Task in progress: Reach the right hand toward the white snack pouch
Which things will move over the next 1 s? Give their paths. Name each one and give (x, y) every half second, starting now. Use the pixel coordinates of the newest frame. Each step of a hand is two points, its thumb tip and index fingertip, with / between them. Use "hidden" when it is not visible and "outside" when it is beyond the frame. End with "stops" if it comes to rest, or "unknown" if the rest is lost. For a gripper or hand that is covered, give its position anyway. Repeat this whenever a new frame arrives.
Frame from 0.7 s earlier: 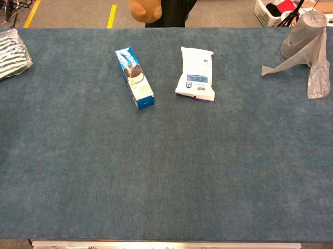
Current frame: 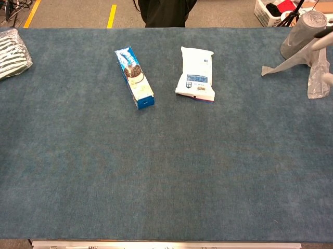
robot hand: (323, 77)/(312, 49) (231, 73)/(244, 72) (192, 77)/(225, 78)

